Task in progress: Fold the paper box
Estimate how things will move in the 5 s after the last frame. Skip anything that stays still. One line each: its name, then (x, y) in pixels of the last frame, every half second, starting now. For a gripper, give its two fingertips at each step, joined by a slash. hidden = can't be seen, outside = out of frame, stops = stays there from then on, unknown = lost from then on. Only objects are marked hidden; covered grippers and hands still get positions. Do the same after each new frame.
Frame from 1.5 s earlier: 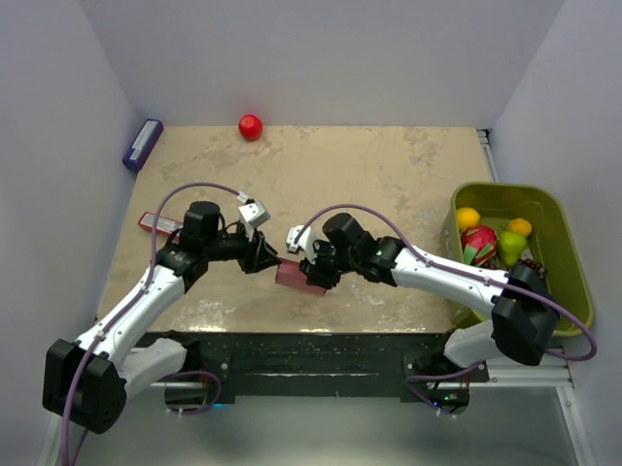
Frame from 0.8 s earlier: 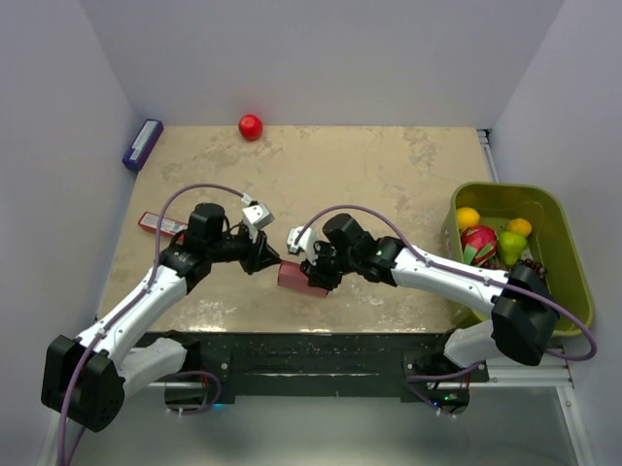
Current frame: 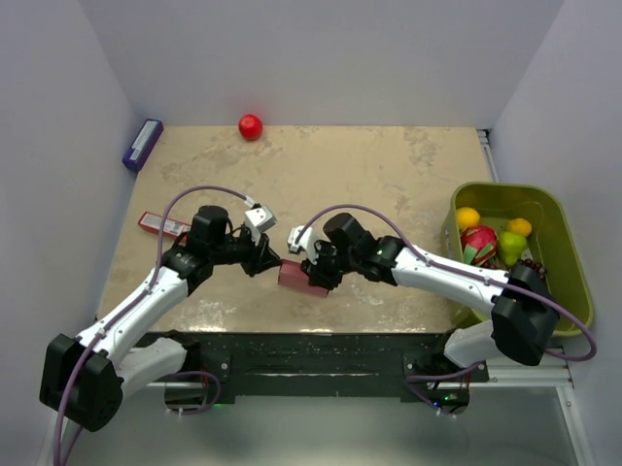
pink paper box: (304, 278) (305, 277) (305, 277) (308, 277) (309, 277) (310, 276) (311, 276) (313, 275) stops
robot's left gripper: (279, 258)/(281, 261) (281, 263)/(281, 263) (282, 260)/(282, 260) (287, 262)/(287, 262) (287, 261)/(288, 261) (286, 262)/(286, 262) (286, 262)/(286, 262) (287, 264)/(288, 264) stops
robot's right gripper: (310, 281)/(312, 272) (310, 282)/(313, 274) (310, 278)/(313, 270) (313, 279)/(317, 271) (313, 278)/(317, 270) (313, 279)/(316, 270) (313, 278)/(317, 269) (316, 276)/(319, 268) (317, 276)/(320, 267) (316, 263)/(334, 241) (335, 269)/(352, 255)

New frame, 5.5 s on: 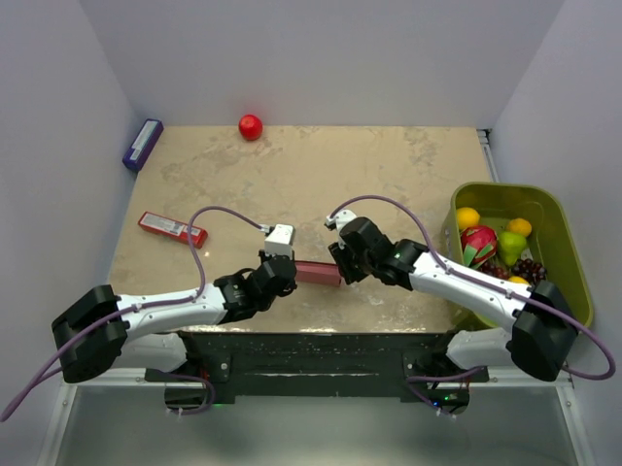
pink paper box: (317, 273) (318, 273) (319, 272) (321, 270) (324, 269) (325, 269) (327, 269) (330, 268) (333, 273) stops
robot's left gripper: (292, 265)/(292, 265) (292, 265)/(292, 265) (293, 265)/(293, 265) (296, 265)/(296, 265) (297, 265)/(297, 265) (299, 265)/(299, 265) (301, 266)/(301, 266) (301, 266)/(301, 266) (307, 267)/(307, 267) stops
robot's right gripper: (341, 271)/(351, 265) (345, 270)/(350, 266) (346, 269)/(346, 269) (347, 265)/(347, 265) (345, 261)/(346, 261) (349, 262)/(349, 261) (352, 263)/(353, 263) (349, 258)/(349, 258) (348, 257)/(362, 253) (347, 280)/(365, 274) (351, 275)/(362, 272)

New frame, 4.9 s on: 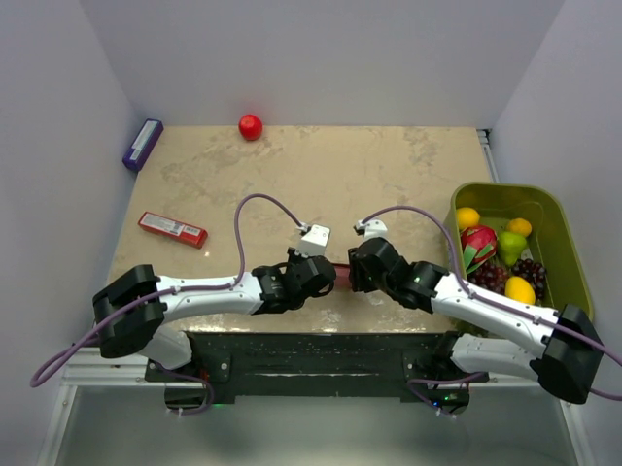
robot's right gripper: (350, 276)/(362, 273) (355, 272)/(362, 270) (359, 270)/(360, 270) (359, 272)/(359, 272) (352, 269)/(366, 265) (355, 271)/(364, 268) (359, 266)/(360, 266) (359, 263)/(359, 263) (358, 262)/(358, 262) stops

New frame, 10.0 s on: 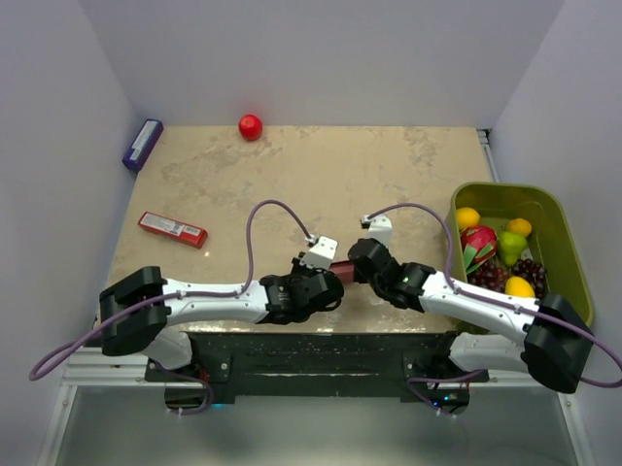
pink paper box: (330, 274) (329, 273) (328, 272) (327, 271) (327, 271) (327, 271) (325, 270) (324, 268) (325, 267) (327, 254) (327, 250)
robot's left gripper: (304, 272)/(310, 274) (289, 274)/(314, 284) (289, 279)/(315, 292) (282, 254)/(307, 259) (285, 254)/(307, 256) (295, 259)/(309, 259) (296, 264)/(308, 264) (296, 272)/(307, 271) (289, 264)/(308, 267) (287, 259)/(307, 267) (282, 244)/(302, 248)
robot's right gripper: (357, 264)/(358, 264) (355, 263)/(356, 262) (354, 262)/(354, 262) (352, 262)/(352, 262) (352, 262)/(352, 262) (351, 262)/(352, 262) (351, 263)/(352, 263) (343, 278)/(360, 276) (344, 269)/(365, 266) (352, 263)/(369, 259) (349, 247)/(367, 245)

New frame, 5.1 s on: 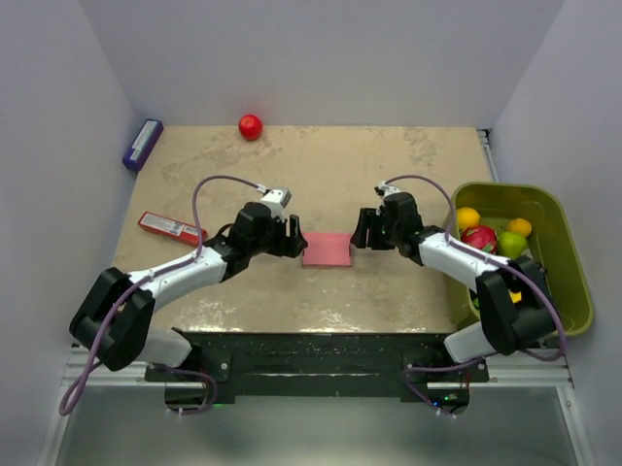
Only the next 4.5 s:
pink paper box: (327, 249) (325, 249) (325, 249) (323, 248) (320, 245) (317, 241) (317, 234) (321, 226) (317, 230) (316, 237)
robot's left gripper: (286, 238)/(306, 243) (290, 203)/(309, 208) (288, 214)/(306, 221) (290, 219)/(307, 226) (290, 220)/(307, 227) (286, 218)/(304, 226) (288, 205)/(305, 215) (279, 194)/(293, 212) (266, 215)/(278, 241) (272, 231)/(281, 256)
robot's right gripper: (351, 240)/(368, 240) (345, 234)/(359, 236) (343, 220)/(355, 221) (339, 232)/(348, 232) (334, 235)/(341, 235) (334, 234)/(334, 234) (338, 214)/(338, 214) (346, 199)/(347, 199) (346, 207)/(347, 207) (348, 211)/(348, 210)

